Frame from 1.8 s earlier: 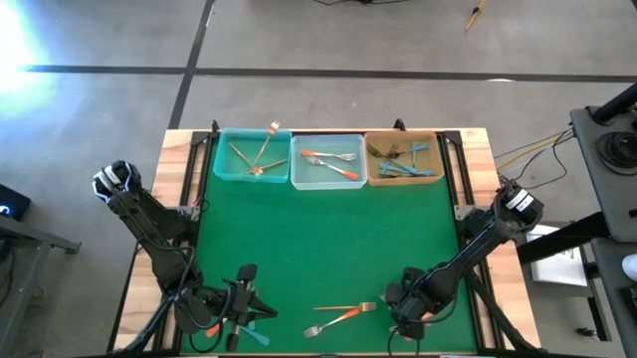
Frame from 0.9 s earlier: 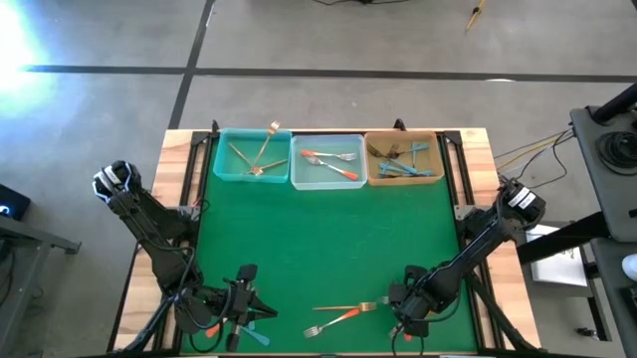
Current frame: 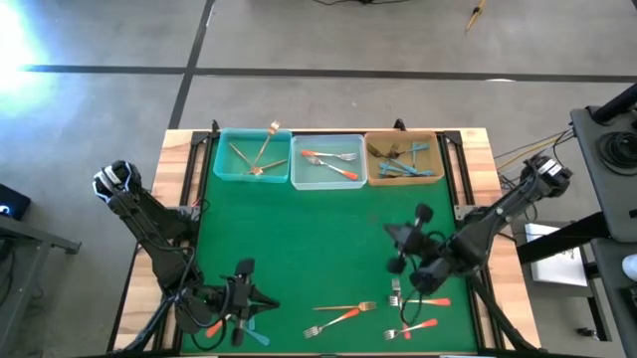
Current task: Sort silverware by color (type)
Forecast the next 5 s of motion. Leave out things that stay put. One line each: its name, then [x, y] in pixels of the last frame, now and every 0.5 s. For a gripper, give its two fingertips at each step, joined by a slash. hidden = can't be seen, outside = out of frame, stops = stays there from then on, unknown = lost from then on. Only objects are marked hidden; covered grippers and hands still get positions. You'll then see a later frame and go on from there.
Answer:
orange-handled silver fork: hidden [384, 171] [366, 145] [348, 147] [331, 160] stops
robot's left gripper: [280, 307]/[280, 307] [277, 265]/[277, 265] [273, 251]/[273, 251] [274, 251]/[274, 251] [276, 253]/[276, 253] [278, 259]/[278, 259] [282, 274]/[282, 274] stops
robot's right gripper: [383, 224]/[383, 224] [374, 175]/[374, 175] [346, 147]/[346, 147] [336, 148]/[337, 146] [368, 211]/[370, 206] [394, 279]/[396, 274] [398, 300]/[402, 295] [398, 309]/[402, 305] [397, 315]/[401, 310] stops

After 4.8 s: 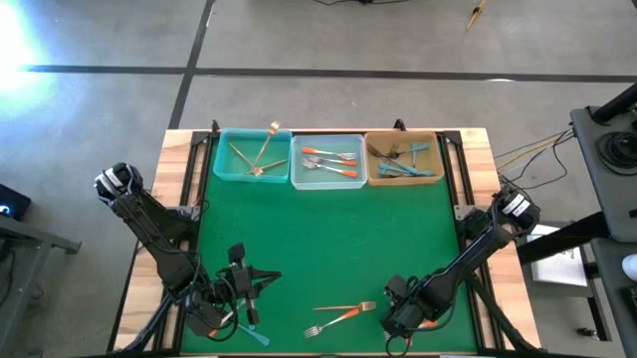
orange-handled silver fork: [402, 314] [403, 314] [403, 314] hidden hidden hidden hidden [361, 198] [339, 166] [332, 168] [332, 173]
robot's right gripper: [399, 316]/[404, 312] [400, 316]/[404, 312] [401, 318]/[406, 314] [402, 316]/[407, 313] [404, 307]/[405, 307] [401, 303]/[401, 303] [394, 265]/[394, 265] [365, 173]/[366, 173] [325, 147]/[325, 147] [318, 151]/[318, 151] [332, 163]/[336, 156]

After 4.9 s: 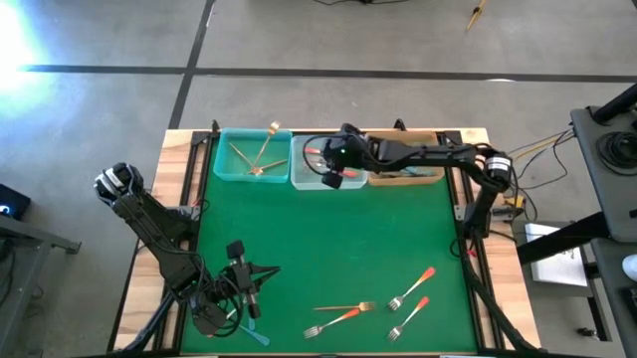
gold fork: [344, 307] [344, 307] [344, 307] [344, 307] [344, 303] [344, 284] [346, 237] [357, 217] [366, 213] [367, 209] [363, 203]
robot's left gripper: [280, 269]/[280, 269] [279, 268]/[279, 268] [280, 269]/[280, 269] [280, 273]/[280, 273] [280, 273]/[280, 273] [280, 273]/[280, 273] [278, 260]/[278, 260] [310, 270]/[310, 270] [331, 242]/[331, 242] [294, 203]/[294, 203] [320, 219]/[319, 222]
robot's right gripper: [324, 156]/[326, 151] [364, 254]/[365, 247] [349, 303]/[349, 296] [347, 311]/[347, 304] [347, 303]/[347, 301] [343, 291]/[343, 290] [350, 233]/[350, 233] [358, 219]/[358, 219] [373, 214]/[373, 214] [371, 211]/[372, 211] [363, 201]/[363, 201]

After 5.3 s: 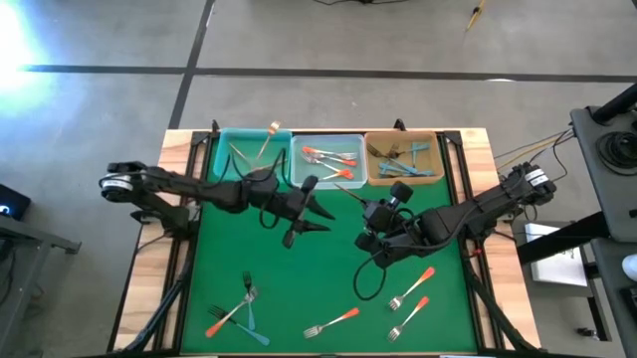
gold fork: [360, 200] [353, 207] [345, 214] [338, 220] [336, 220] [336, 221] [334, 225] [334, 226] [334, 226] [314, 209] [280, 182]
robot's left gripper: [333, 221]/[330, 229] [330, 211]/[328, 220] [319, 206]/[317, 213] [329, 218]/[327, 225] [329, 222]/[327, 229] [328, 219]/[326, 227] [330, 215]/[328, 222] [329, 220]/[327, 227] [339, 222]/[337, 229] [335, 224]/[335, 225] [331, 202]/[331, 202]
robot's right gripper: [363, 200]/[363, 200] [373, 191]/[374, 190] [342, 213]/[342, 213] [336, 220]/[336, 220] [336, 220]/[336, 220] [336, 221]/[336, 221] [334, 226]/[334, 226] [334, 226]/[334, 226] [334, 226]/[334, 226] [334, 226]/[334, 226] [339, 230]/[343, 219]

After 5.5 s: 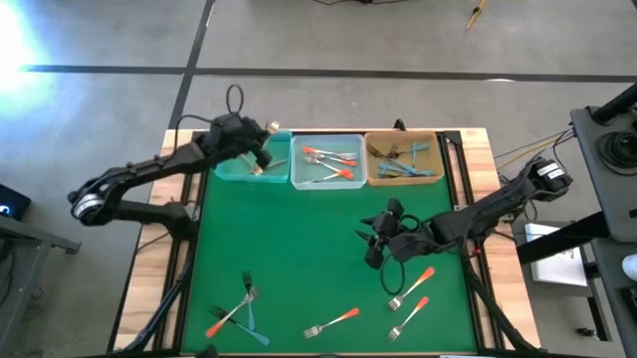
robot's left gripper: [271, 134]/[271, 134] [250, 132]/[252, 134] [250, 145]/[252, 148] [242, 231]/[243, 233] [227, 277]/[229, 280] [228, 295]/[230, 299] [246, 304]/[249, 307] stops

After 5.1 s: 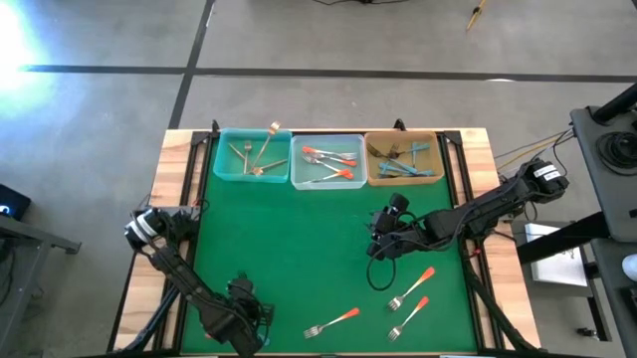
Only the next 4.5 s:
blue-handled black fork: [247, 300] [250, 298] [252, 296] [259, 284] [278, 266] [308, 243] [318, 220] [333, 207] [338, 186] [338, 169]
robot's left gripper: [247, 305]/[251, 306] [248, 303]/[252, 304] [249, 301]/[249, 301] [253, 297]/[253, 297] [275, 271]/[275, 271] [310, 244]/[310, 244] [315, 217]/[315, 217] [335, 206]/[335, 206] [339, 187]/[339, 187] [343, 175]/[343, 175]
robot's right gripper: [365, 223]/[369, 215] [365, 223]/[369, 215] [365, 223]/[369, 215] [365, 223]/[369, 215] [365, 223]/[369, 215] [365, 223]/[369, 215] [365, 223]/[369, 215] [364, 222]/[368, 214] [359, 217]/[364, 210] [353, 214]/[357, 206]

